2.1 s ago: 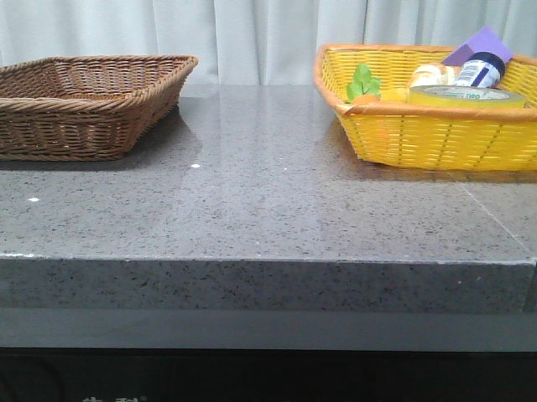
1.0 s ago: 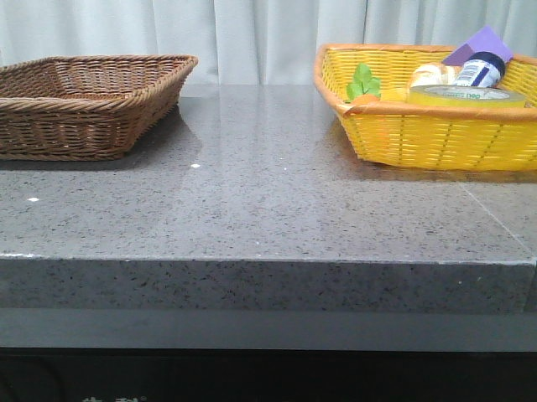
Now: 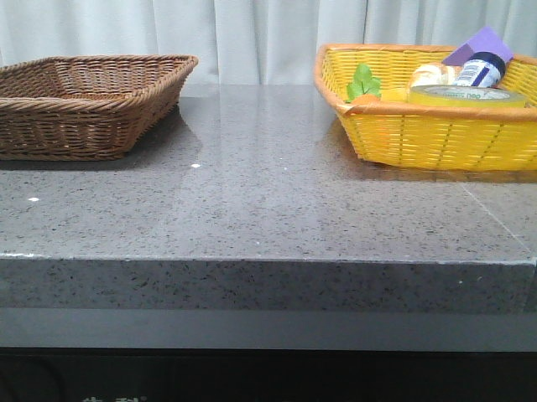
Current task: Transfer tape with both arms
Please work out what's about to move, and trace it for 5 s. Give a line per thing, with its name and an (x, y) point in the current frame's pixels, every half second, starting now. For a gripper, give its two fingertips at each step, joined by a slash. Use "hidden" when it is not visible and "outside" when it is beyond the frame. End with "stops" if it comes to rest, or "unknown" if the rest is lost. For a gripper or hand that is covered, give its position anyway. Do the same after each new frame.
yellow tape roll: (467, 118) (467, 118) (467, 118) (467, 118) (467, 118) (471, 101) (479, 55) hidden hidden (235, 102) (241, 133)
right gripper: outside outside outside outside outside (489, 89)/(533, 86) (503, 51)/(532, 49) outside outside (255, 92)/(270, 87) (254, 117)/(268, 108)

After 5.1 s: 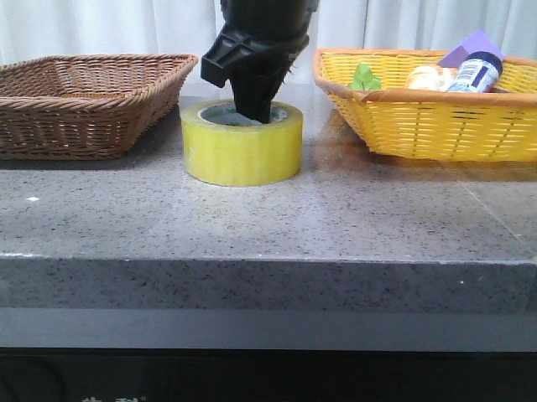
left gripper: outside outside outside outside outside outside outside (229, 50)/(213, 42) (242, 88)/(226, 75) (250, 126)/(234, 110) (264, 145)/(245, 129)

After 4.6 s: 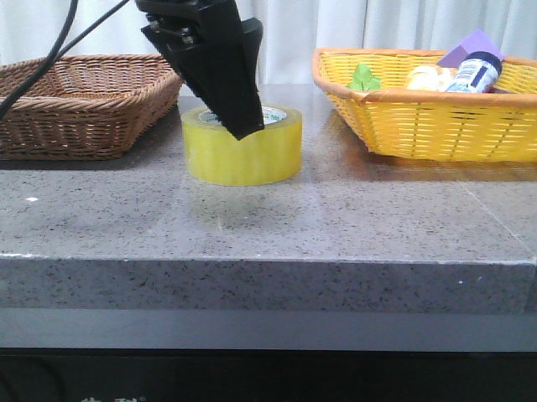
yellow tape roll: (243, 145) (243, 145) (243, 145) (236, 130) (233, 50) (179, 52) (110, 82) (66, 100) stops
left gripper: (252, 134)/(235, 117) (268, 149)/(248, 132) (270, 166)/(254, 150) (270, 148)/(254, 134) (277, 60)/(260, 47) (228, 54)/(207, 46) (162, 77)/(138, 72) (125, 82)/(88, 76) outside outside outside

